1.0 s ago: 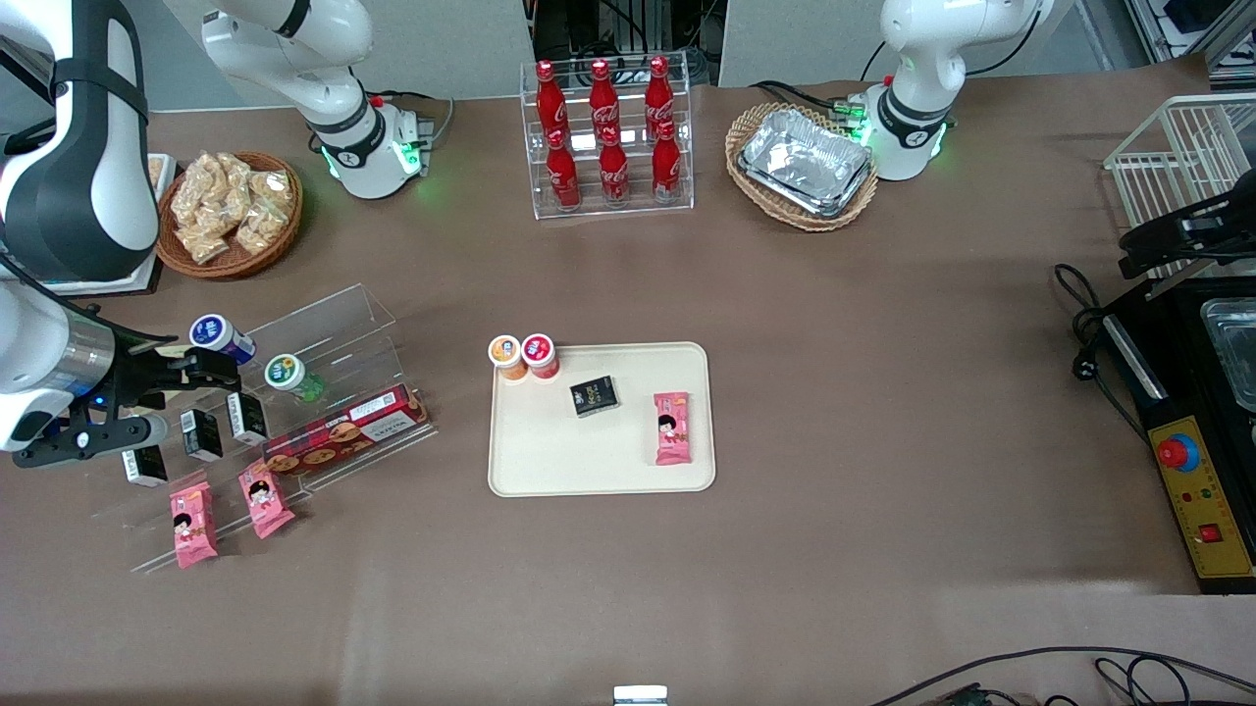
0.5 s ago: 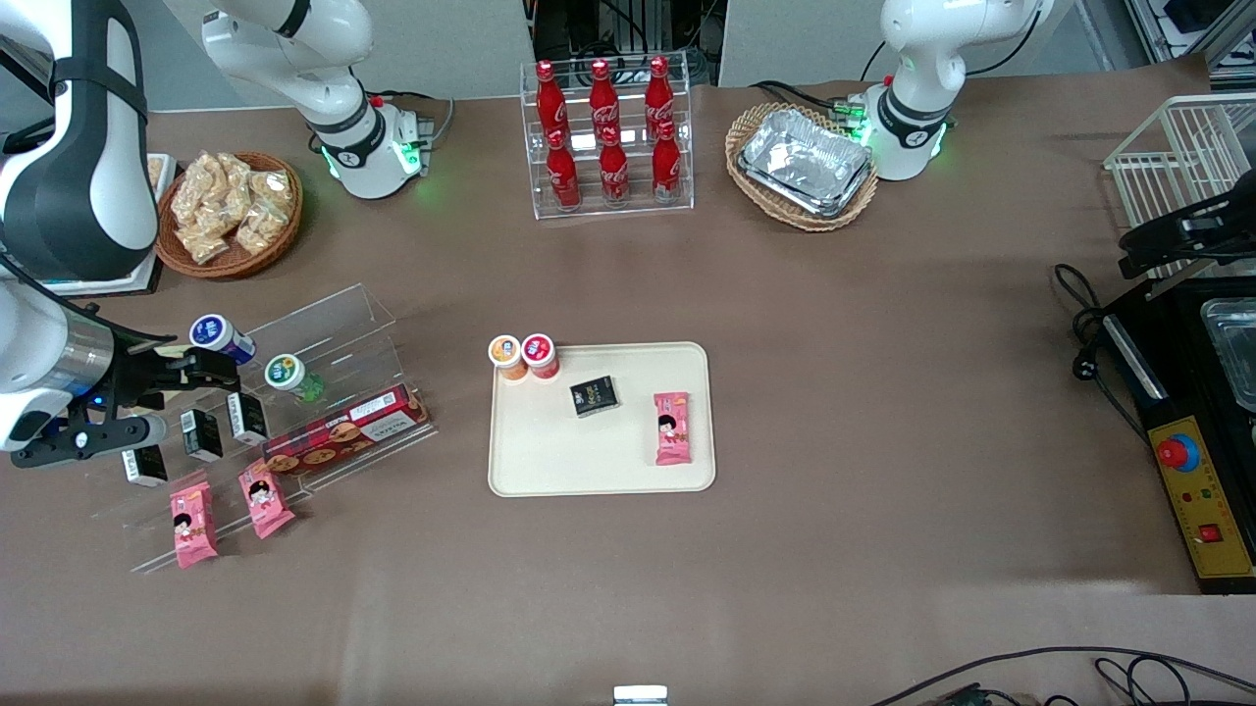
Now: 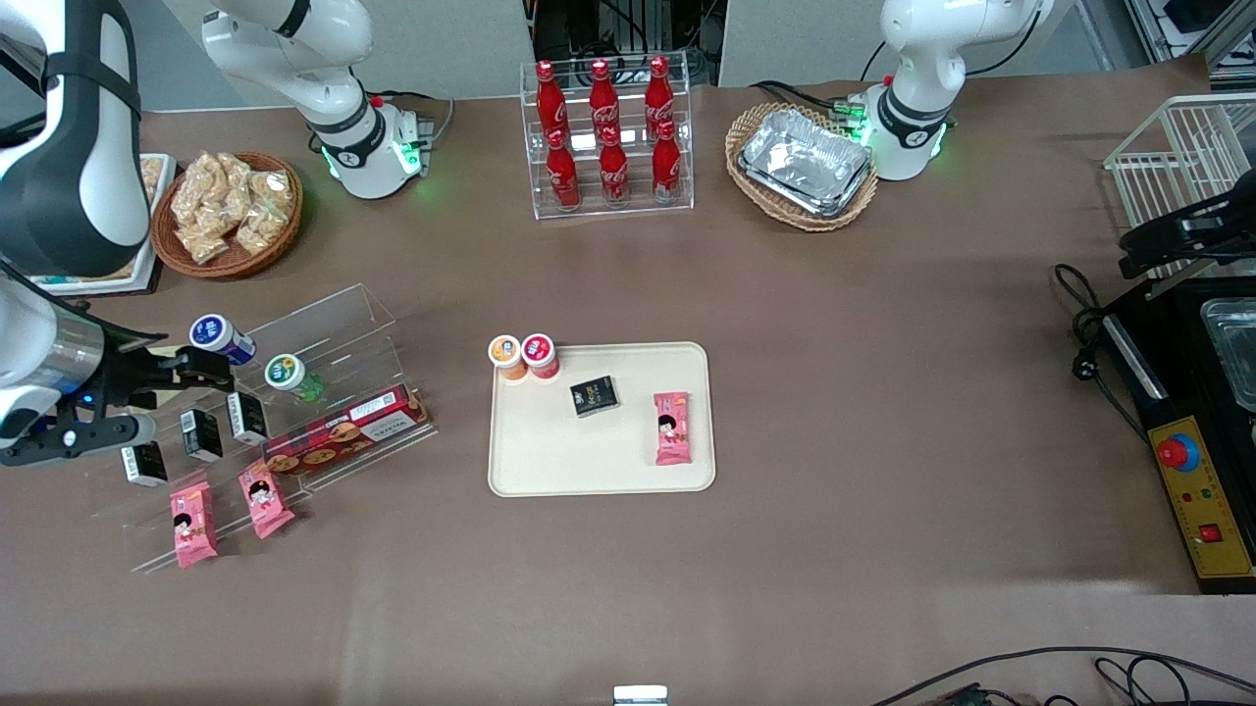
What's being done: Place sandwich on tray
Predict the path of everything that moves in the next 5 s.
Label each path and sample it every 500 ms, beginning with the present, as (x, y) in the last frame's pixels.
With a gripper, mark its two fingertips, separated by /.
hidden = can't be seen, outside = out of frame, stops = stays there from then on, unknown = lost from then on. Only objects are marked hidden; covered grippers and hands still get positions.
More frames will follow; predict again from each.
triangular wrapped sandwich: (155, 377) (155, 377) (155, 377) (155, 377) (155, 377) (155, 377) (155, 377) (155, 377) (157, 377) (116, 380) (75, 384)
gripper: (158, 401)/(229, 386) (103, 375)/(174, 380) (57, 349)/(112, 382) (31, 333)/(76, 372) (57, 340)/(97, 379) (91, 344)/(127, 382) (95, 351)/(129, 388) (117, 361)/(149, 397) (127, 372)/(147, 392) (90, 383)/(108, 396) (39, 389)/(71, 393)

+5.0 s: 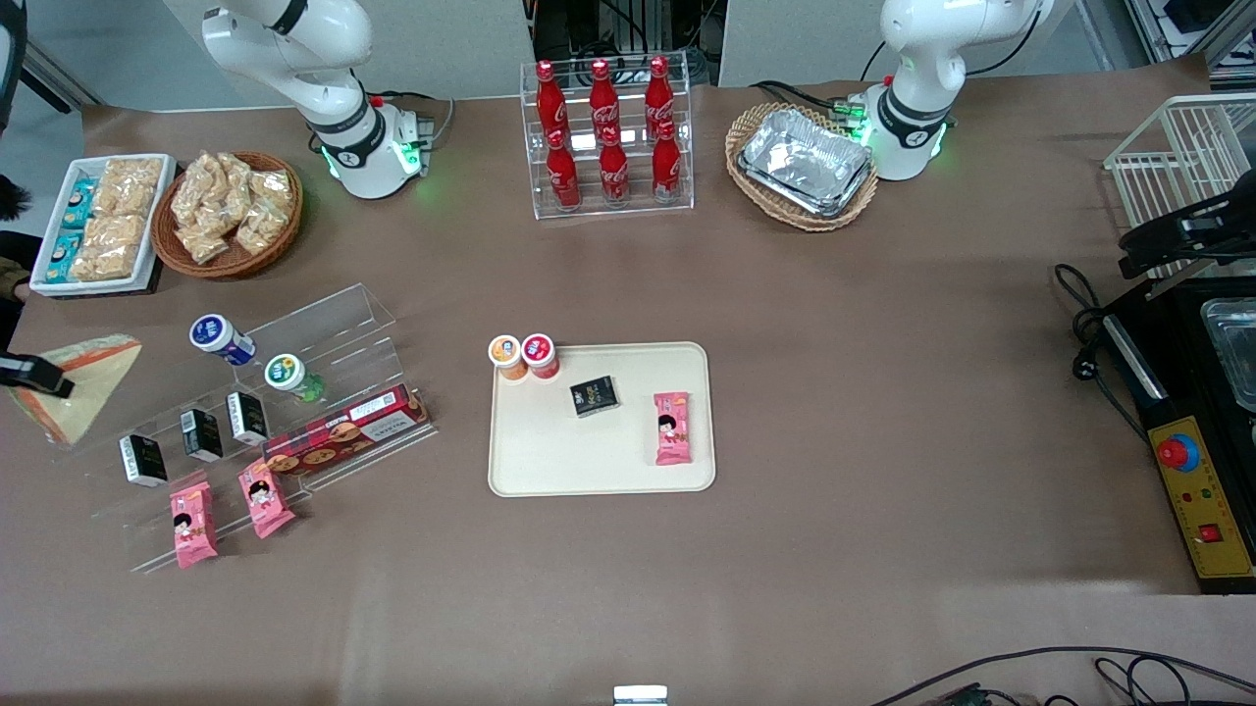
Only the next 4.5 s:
triangular wrapped sandwich: (75, 384) (212, 393) (359, 391) (521, 369) (550, 404) (559, 429) (572, 445) stops
gripper: (39, 389)/(71, 393) (183, 411)/(218, 397) (328, 402)/(353, 374) (503, 381)/(514, 348) (556, 415)/(557, 386) (576, 444)/(572, 415) (584, 461)/(579, 428) (575, 477)/(573, 424) (507, 471)/(522, 410) (333, 478)/(391, 427)

